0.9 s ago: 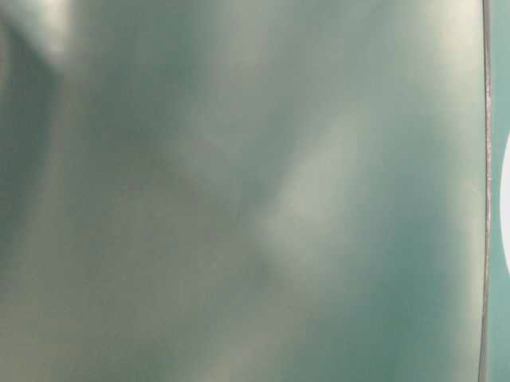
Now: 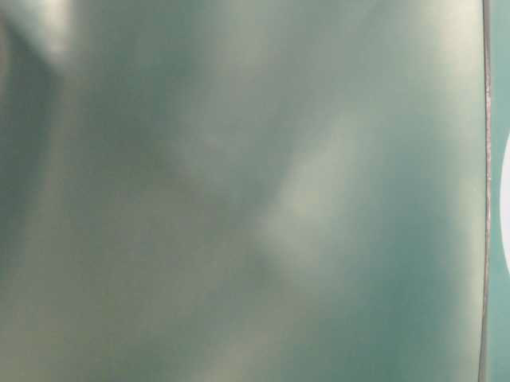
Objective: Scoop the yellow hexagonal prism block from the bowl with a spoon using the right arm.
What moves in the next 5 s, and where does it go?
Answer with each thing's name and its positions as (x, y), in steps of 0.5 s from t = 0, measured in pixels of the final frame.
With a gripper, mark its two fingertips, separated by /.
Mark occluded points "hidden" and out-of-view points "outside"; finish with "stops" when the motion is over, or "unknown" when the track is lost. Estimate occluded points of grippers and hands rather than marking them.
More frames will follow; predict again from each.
red plastic spoon: hidden hidden hidden hidden hidden hidden hidden hidden (470, 73) (478, 91) (482, 98)
robot's right gripper: outside outside outside outside outside outside outside outside outside/(442, 10) (458, 78)/(451, 87) outside/(506, 126)

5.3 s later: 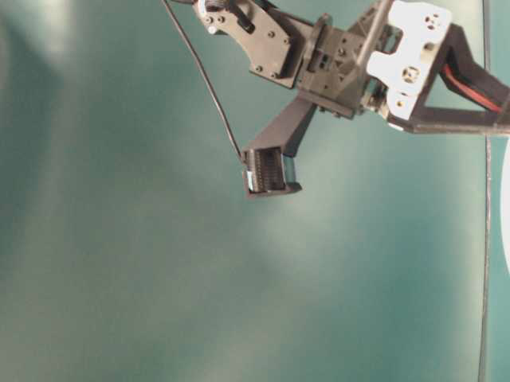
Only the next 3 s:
red plastic spoon: (483, 100) (484, 127) (477, 155) (434, 190) (382, 228) (278, 173) (259, 157)
yellow hexagonal prism block: hidden hidden hidden hidden (397, 299) (282, 229) (263, 210)
robot's right gripper: outside outside outside/(506, 187) (503, 207)/(487, 204) (365, 215)/(363, 211) (242, 144)/(252, 144) (233, 133)/(244, 134)

